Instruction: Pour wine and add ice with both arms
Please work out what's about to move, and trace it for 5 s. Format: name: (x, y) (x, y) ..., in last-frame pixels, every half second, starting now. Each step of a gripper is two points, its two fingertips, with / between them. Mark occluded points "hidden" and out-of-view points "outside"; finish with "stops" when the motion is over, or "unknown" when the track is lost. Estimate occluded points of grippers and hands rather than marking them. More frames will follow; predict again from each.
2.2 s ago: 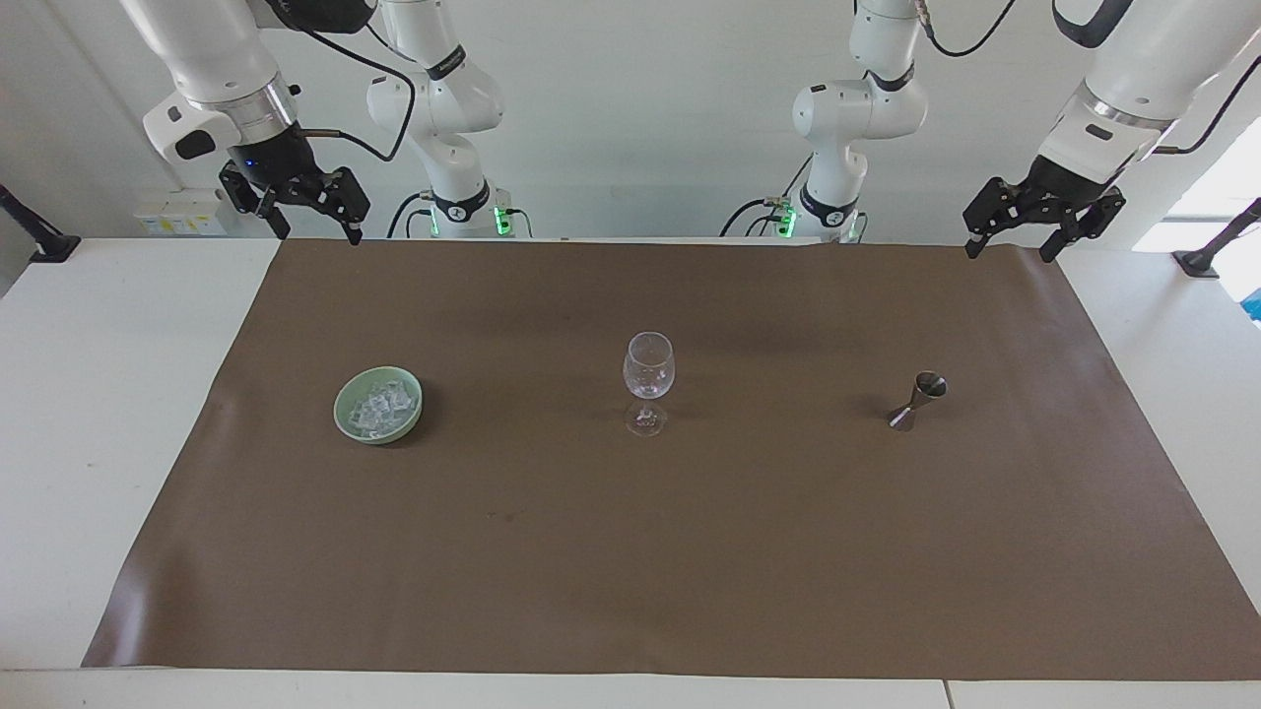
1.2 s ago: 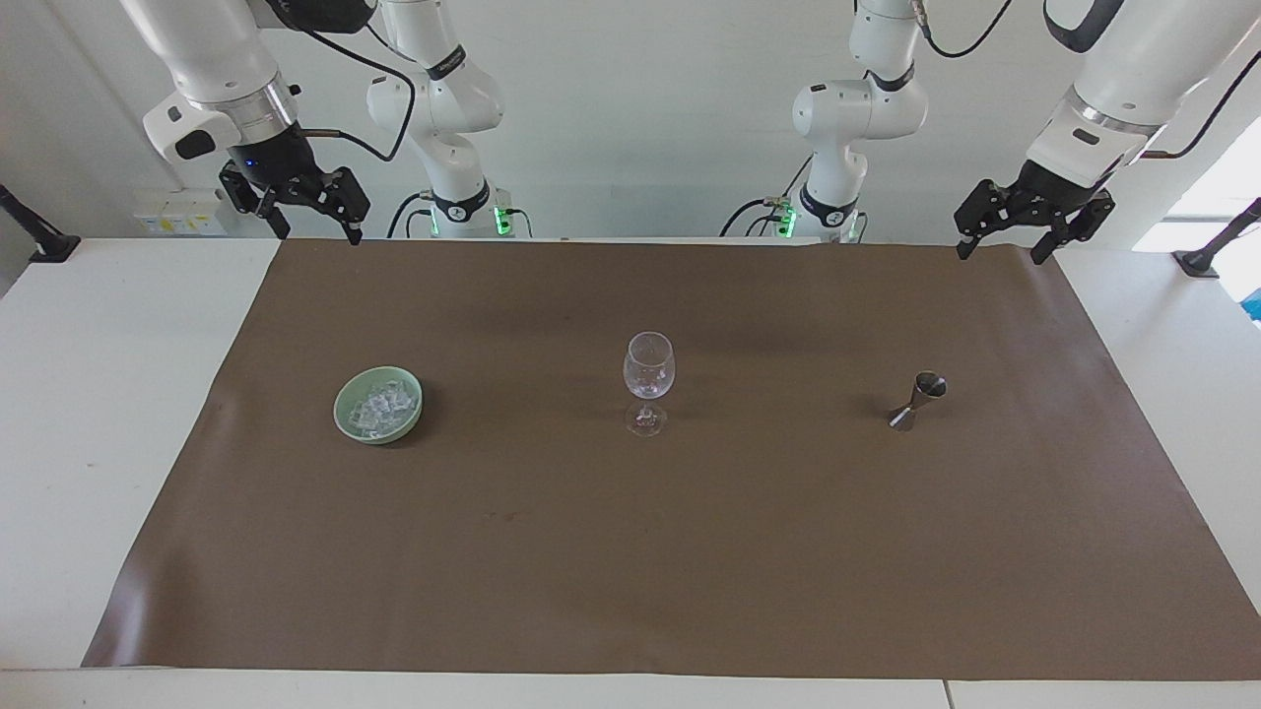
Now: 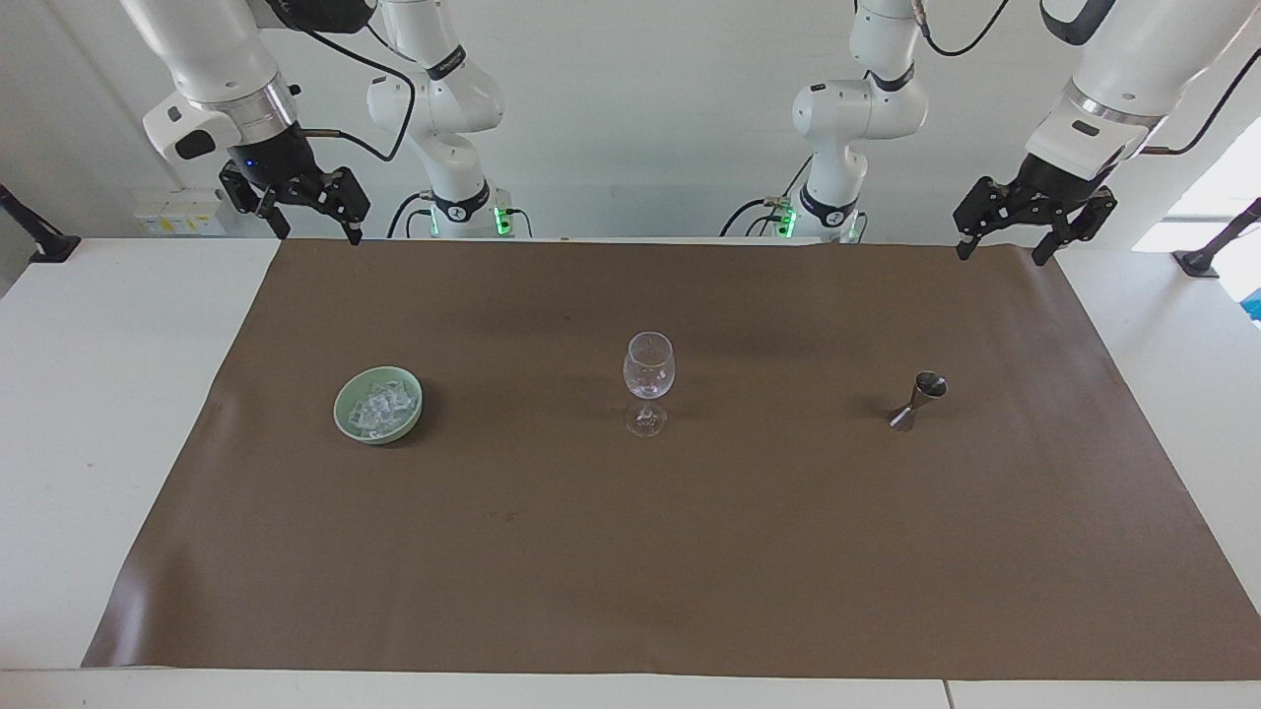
robot's left gripper: (966, 255)/(1036, 259) (964, 273)/(1033, 278) (969, 297)/(1038, 301) (976, 330)/(1045, 334) (969, 346)/(1036, 349) (983, 366)/(1046, 367) (974, 375)/(1034, 375) (986, 375)/(1038, 372) (984, 381)/(1026, 370) (998, 398)/(1017, 376) (1034, 420)/(1021, 383)

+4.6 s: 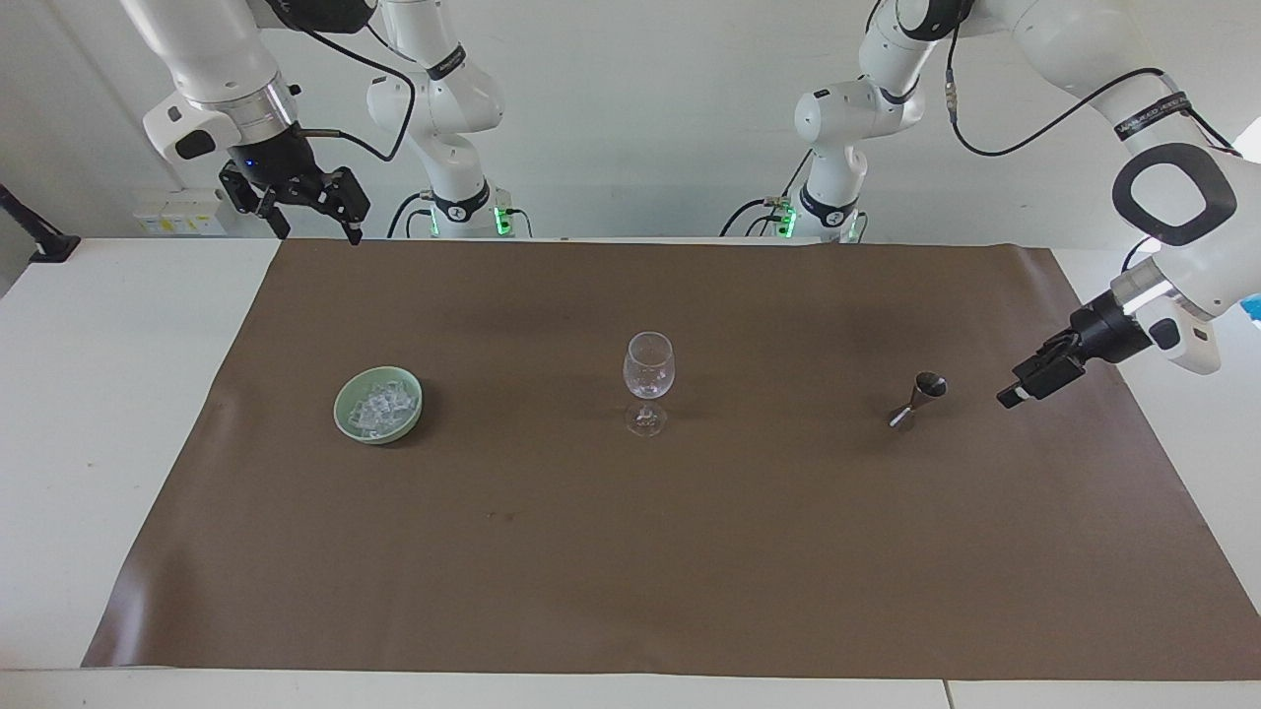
robot's left gripper: (1006, 402)/(1019, 377) (1039, 425)/(1020, 384) (1026, 431)/(994, 381) (1018, 420)/(982, 372) (975, 417)/(938, 375) (952, 408)/(913, 370) (938, 418)/(897, 382) (931, 420)/(887, 386) (933, 422)/(890, 391) (920, 419)/(902, 406) (921, 417)/(909, 409)

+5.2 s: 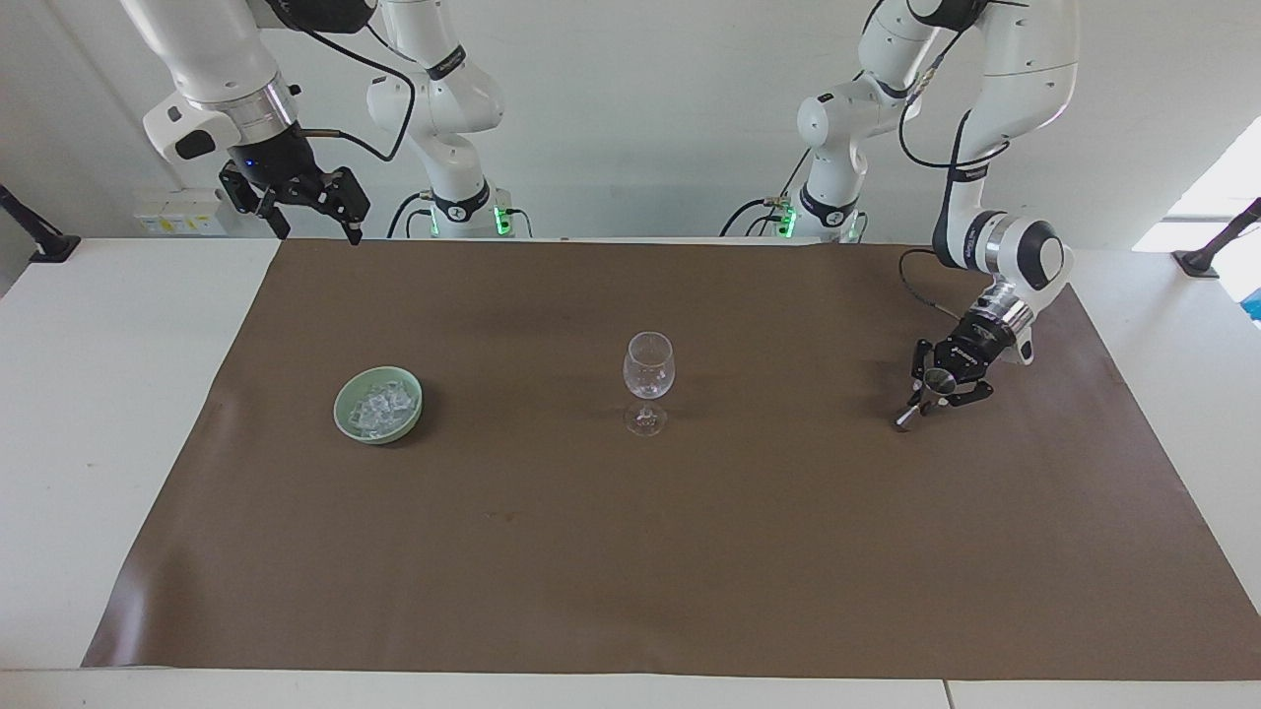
metal jigger: (924, 398) (922, 379) (882, 366) (810, 347) (762, 331) (736, 323) (723, 323) (714, 323) stops
robot's left gripper: (925, 415)/(913, 407) (930, 396)/(918, 386) (882, 383)/(870, 374) (810, 368)/(797, 360) (770, 348)/(757, 341) (741, 337)/(729, 332) (731, 337)/(722, 335) (723, 337)/(717, 336) (710, 334)/(706, 335) stops

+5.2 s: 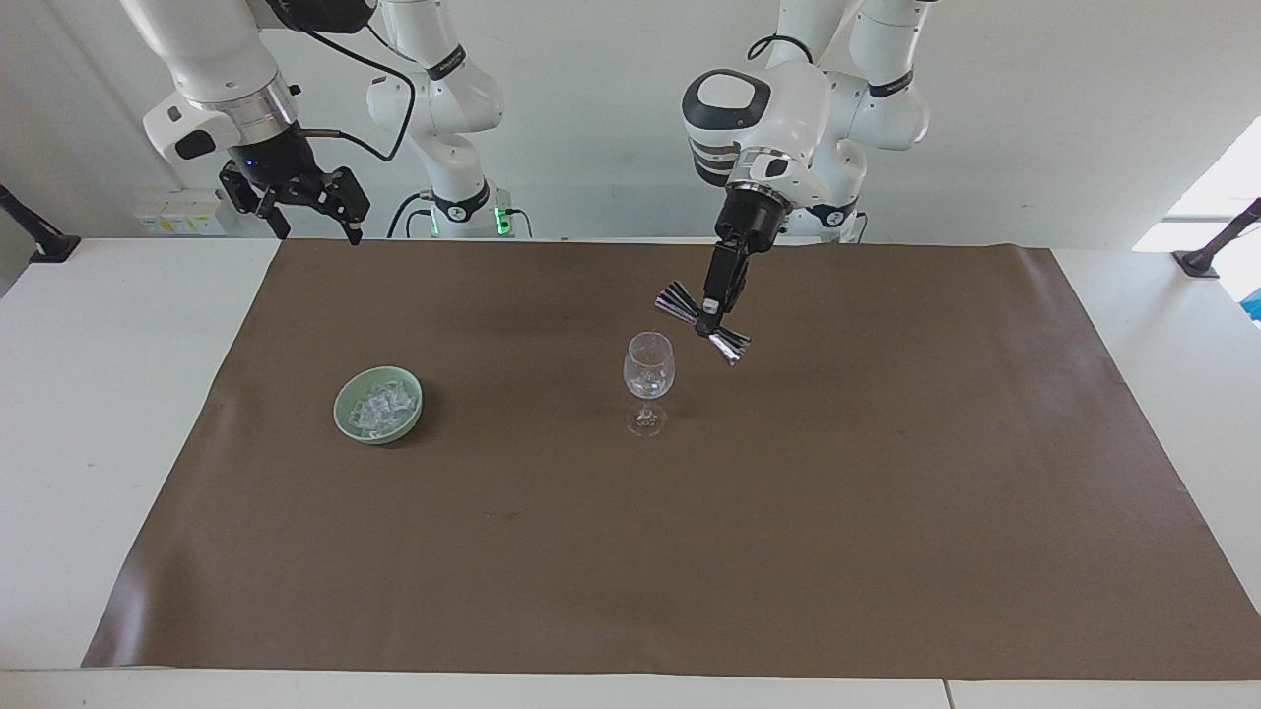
metal jigger: (703, 323) (705, 325) (702, 326) (693, 332) (685, 334) (685, 341) (710, 356) (741, 374) (763, 391) (788, 400) (823, 411)
robot's left gripper: (705, 333)/(706, 337) (708, 334)/(712, 339) (704, 331)/(710, 337) (689, 342)/(699, 348) (681, 339)/(690, 345) (680, 348)/(688, 353) (711, 367)/(715, 370) (745, 387)/(744, 388) (766, 407)/(761, 405) (795, 416)/(787, 413) (822, 427)/(811, 423)
robot's right gripper: (286, 234)/(354, 239) (286, 234)/(354, 239) (286, 234)/(354, 239) (286, 234)/(354, 239) (286, 234)/(354, 239) (286, 234)/(354, 239) (286, 234)/(354, 239) (286, 234)/(354, 239) (286, 234)/(354, 239) (286, 234)/(354, 239) (302, 261)/(372, 259)

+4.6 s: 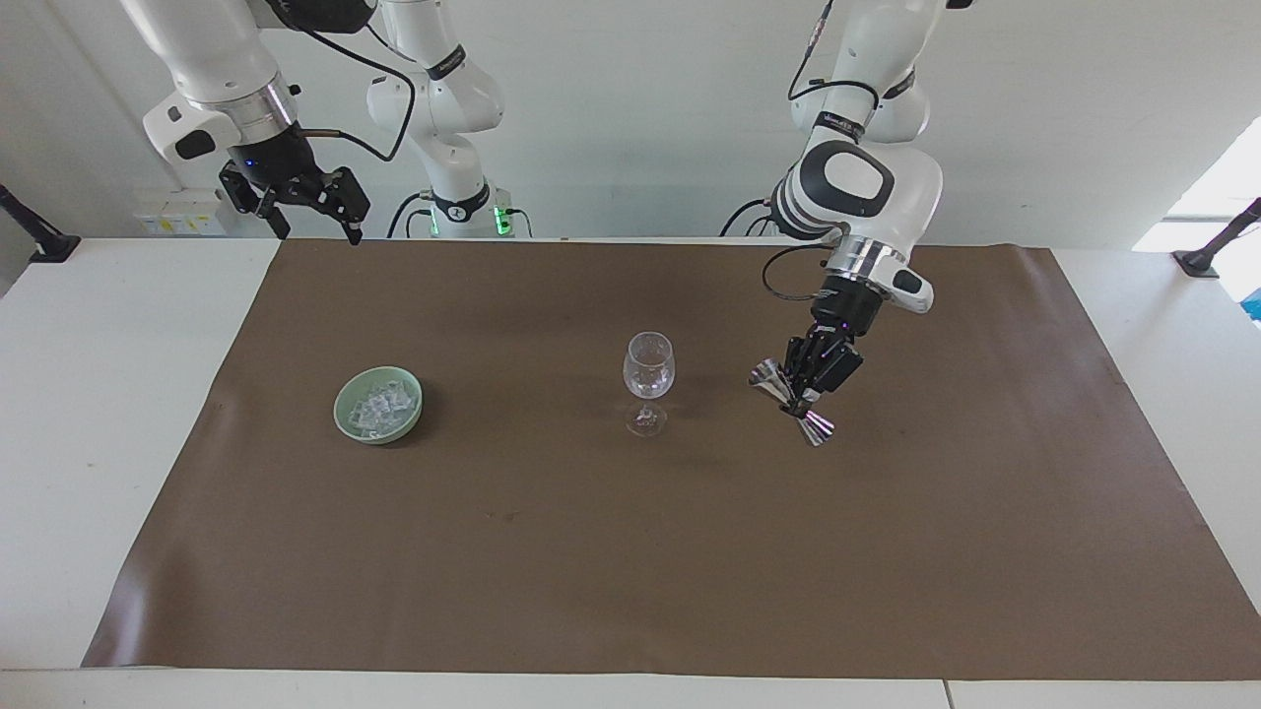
metal jigger: (792, 402) (829, 413) (864, 423) (893, 427) (921, 424) (958, 397) (952, 390) (937, 390) (931, 394) (930, 402) (929, 411)
robot's left gripper: (798, 417)/(790, 414) (832, 430)/(821, 425) (867, 441)/(853, 435) (902, 447)/(886, 441) (938, 437)/(923, 428) (948, 407)/(936, 394) (960, 406)/(950, 394) (936, 407)/(925, 397) (930, 414)/(920, 405) (927, 425)/(916, 416) (934, 429)/(915, 413)
robot's right gripper: (286, 234)/(354, 240) (309, 271)/(377, 267) (330, 312)/(393, 293) (322, 363)/(381, 336) (340, 393)/(395, 366) (349, 405)/(394, 379) (360, 406)/(394, 387) (365, 407)/(394, 390) (371, 404)/(389, 394) stops

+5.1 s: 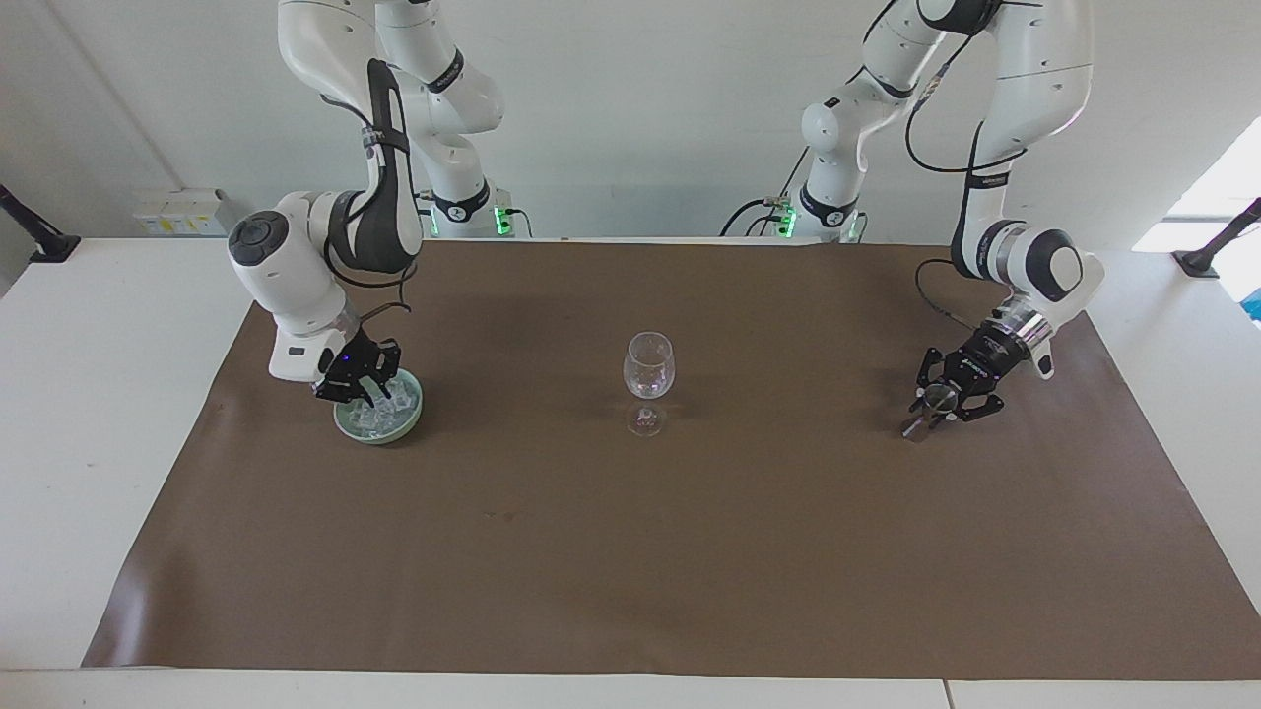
clear ice cube: (382, 402) (380, 382) (415, 356) (461, 331) (545, 320) (613, 325) (635, 327) (644, 335) (654, 341) (652, 366) (650, 383)
robot's left gripper: (936, 430)/(914, 412) (958, 434)/(913, 397) (970, 417)/(929, 380) (1012, 399)/(974, 365) (1056, 395)/(1013, 364) (1048, 372)/(1020, 344) (1048, 349)/(1038, 322) (1045, 332)/(1055, 304) (1006, 307)/(1054, 288) (1014, 257)/(1080, 251) (1011, 233)/(1082, 235)
robot's right gripper: (372, 401)/(385, 394) (374, 380)/(388, 375) (393, 357)/(409, 355) (459, 323)/(475, 322) (546, 311)/(561, 311) (615, 322)/(630, 321) (636, 326)/(650, 326) (641, 334)/(655, 334) (651, 338)/(665, 337) (645, 338)/(670, 337) (626, 332)/(684, 329)

